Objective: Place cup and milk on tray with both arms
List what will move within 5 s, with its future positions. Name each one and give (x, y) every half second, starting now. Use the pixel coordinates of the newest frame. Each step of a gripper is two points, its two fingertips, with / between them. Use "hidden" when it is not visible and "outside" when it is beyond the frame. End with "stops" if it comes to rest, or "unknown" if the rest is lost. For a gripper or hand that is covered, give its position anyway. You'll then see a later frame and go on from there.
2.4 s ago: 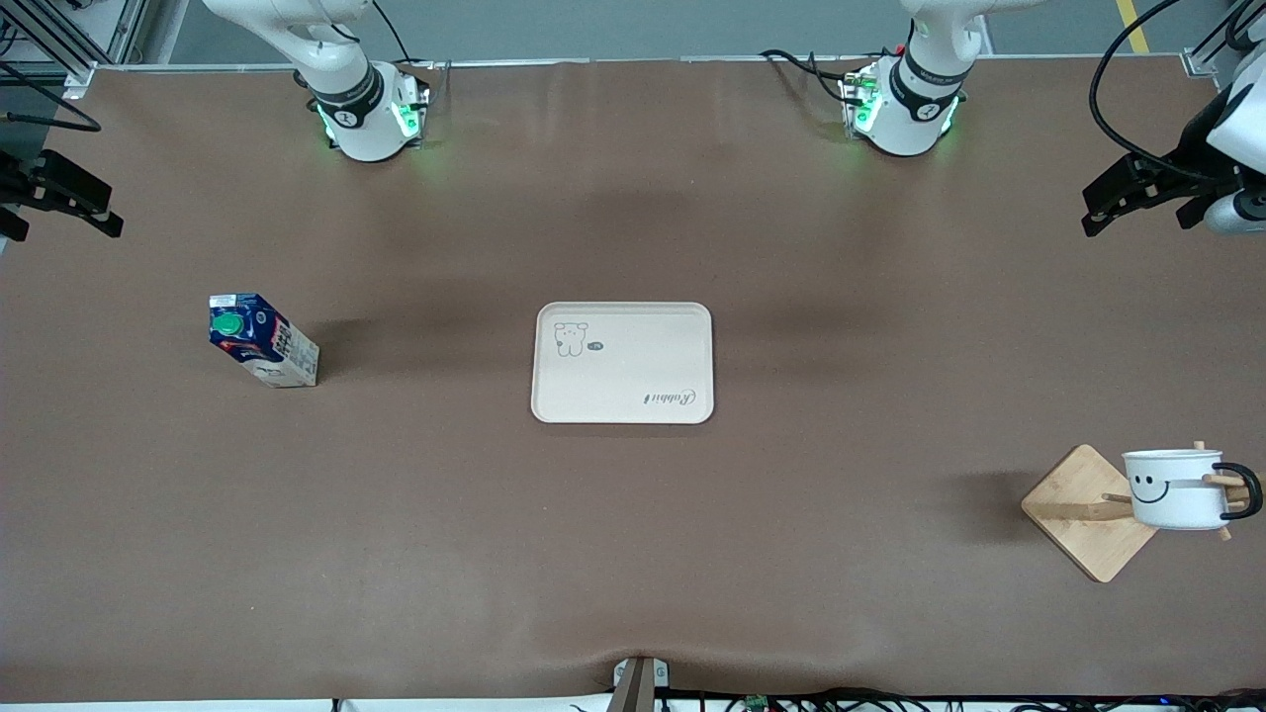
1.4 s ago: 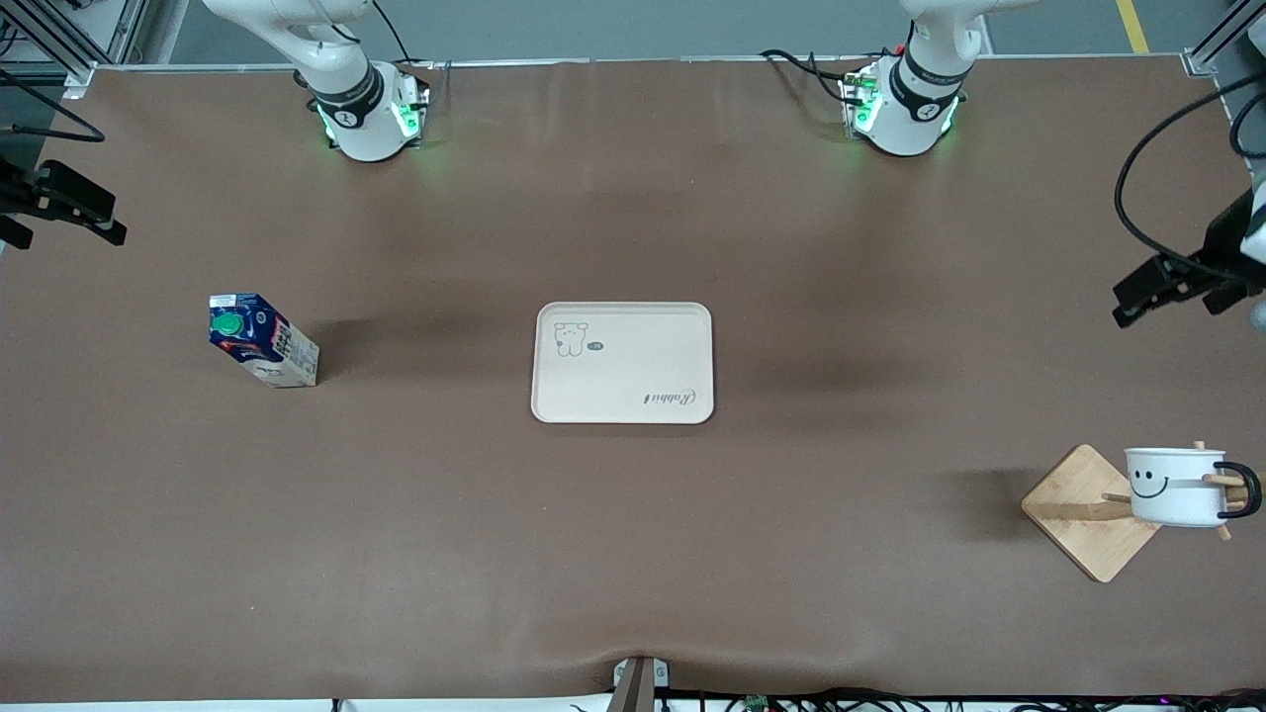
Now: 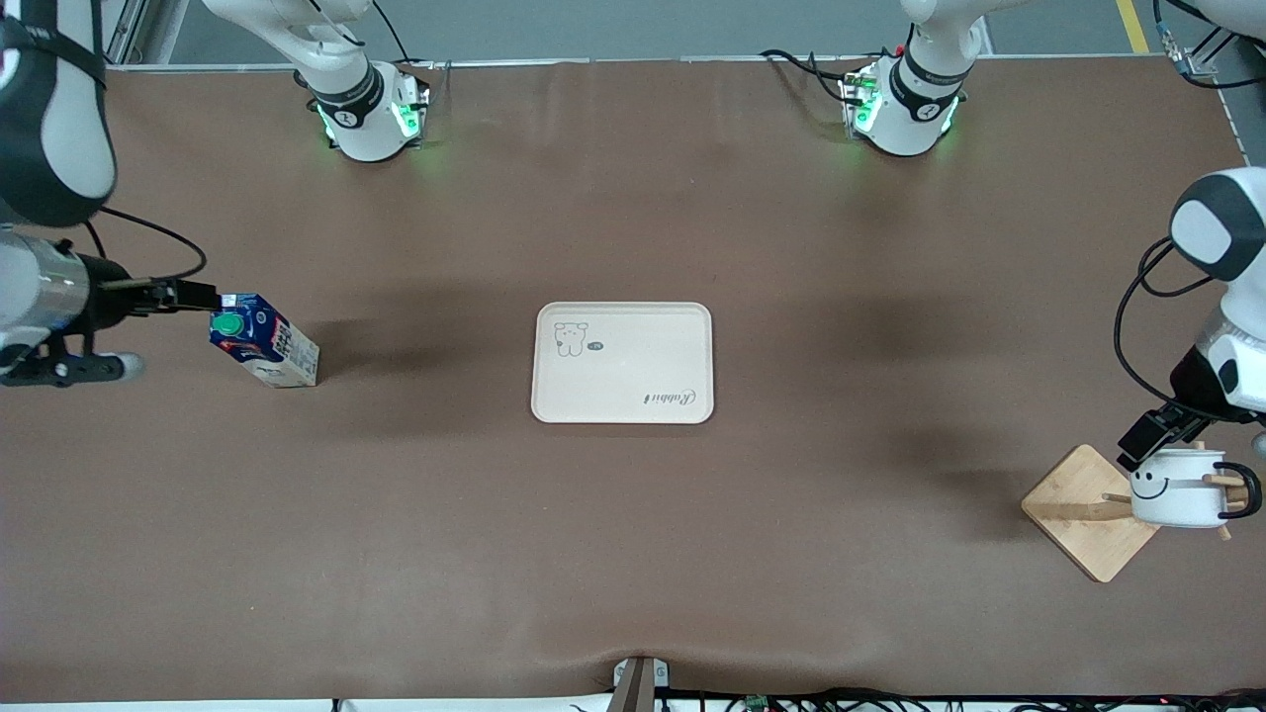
blue and white milk carton: (263, 340) (263, 340) (263, 340) (263, 340) (263, 340) (263, 341) (263, 342) (257, 344) (239, 351) (253, 350) (305, 342)
white smiley mug: (1183, 489) (1183, 489) (1189, 496) (1182, 488) (1181, 491) (1181, 496) (1177, 496) (1157, 494) (1058, 460) (908, 421) (752, 388)
robot's left gripper: (1128, 469)/(1178, 442) (1122, 494)/(1168, 469) (1134, 494)/(1154, 483) (1137, 492)/(1147, 487) (1130, 491)/(1136, 488) (1131, 484)/(1135, 482) (1125, 482)/(1129, 481) (1104, 470)/(1109, 469) (1037, 433)/(1042, 432) (892, 393)/(897, 392) (710, 356)/(714, 355)
robot's right gripper: (151, 309)/(219, 304) (159, 327)/(228, 322) (188, 332)/(251, 325) (188, 327)/(248, 321) (200, 321)/(258, 316) (212, 322)/(268, 317) (224, 321)/(262, 317) (214, 320)/(253, 317) (192, 325)/(234, 321) (196, 327)/(239, 320) (262, 314)/(303, 312)

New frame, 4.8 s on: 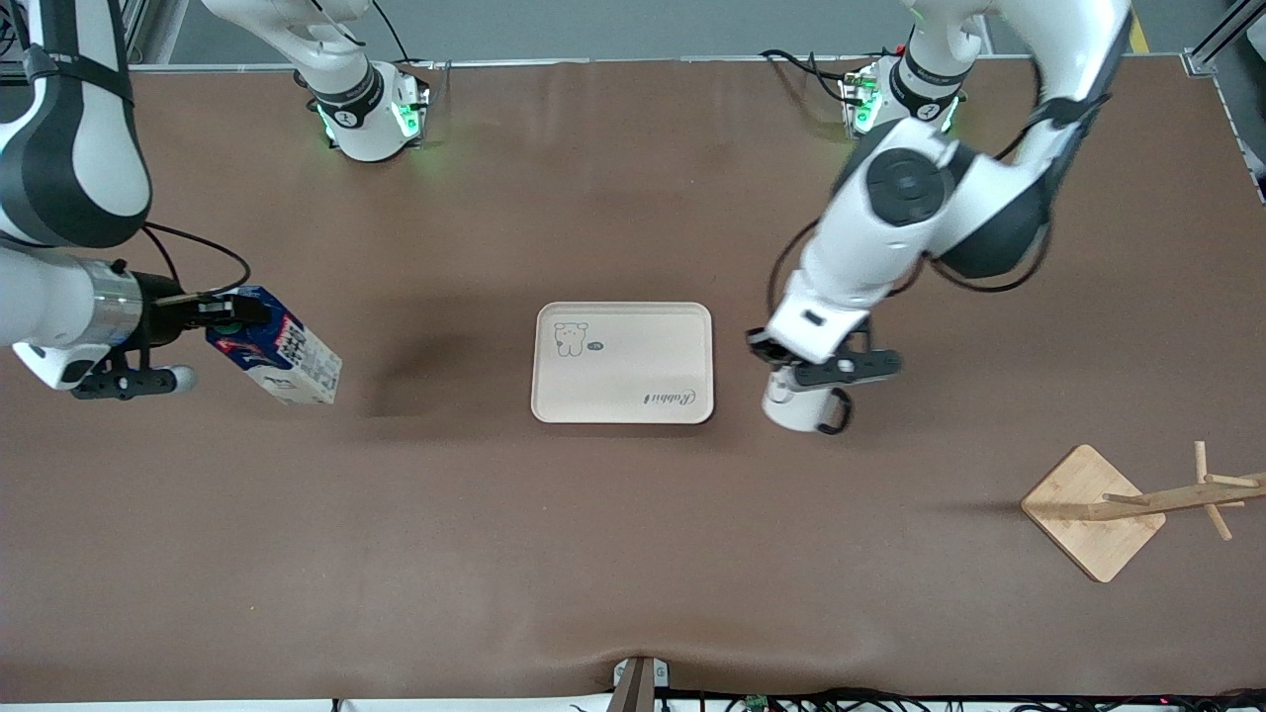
blue and white milk carton: (275, 346) (344, 336) (404, 320) (463, 305) (492, 308) (530, 314) (555, 321) (566, 322) stops
white smiley mug: (801, 398) (686, 376) hidden hidden hidden hidden (684, 328) stops
robot's left gripper: (778, 366)/(783, 365) (660, 346)/(664, 345) (656, 312)/(660, 311) (655, 309)/(659, 309) (657, 318)/(663, 316) (635, 331)/(678, 321) (709, 356)/(769, 338) (863, 384)/(934, 369) (1005, 347)/(1086, 325) (1076, 305)/(1168, 287) (1079, 258)/(1167, 249)
robot's right gripper: (225, 320)/(266, 315) (302, 308)/(343, 307) (347, 298)/(387, 300) (428, 279)/(467, 283) (457, 282)/(496, 285) (497, 289)/(535, 291) (530, 298)/(567, 299) (539, 300)/(577, 302) (526, 305)/(581, 309) (523, 304)/(579, 307) (499, 300)/(557, 303)

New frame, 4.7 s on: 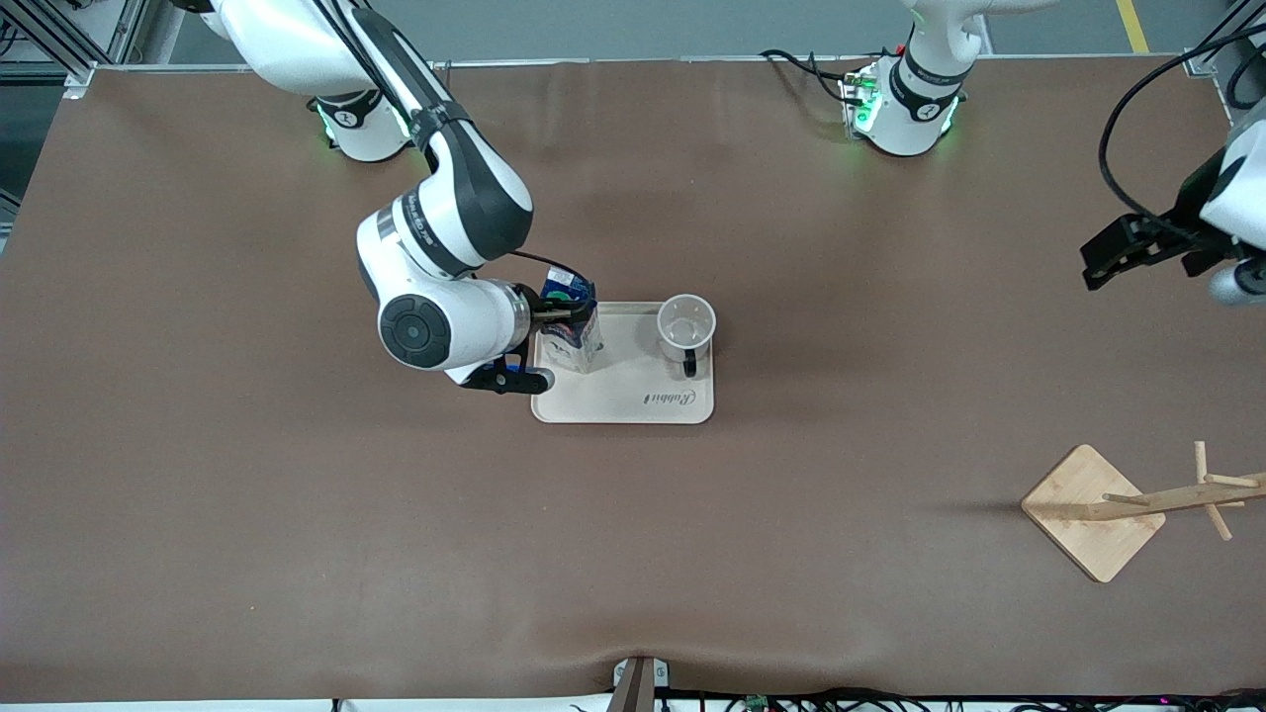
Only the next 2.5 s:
robot's left gripper: (1091, 282)/(1182, 270) (1068, 254)/(1154, 246) stops
robot's right gripper: (521, 303)/(577, 305) (468, 307)/(528, 312) (305, 323)/(371, 329) (76, 296)/(153, 294) (62, 261)/(146, 256) (77, 261)/(160, 252)

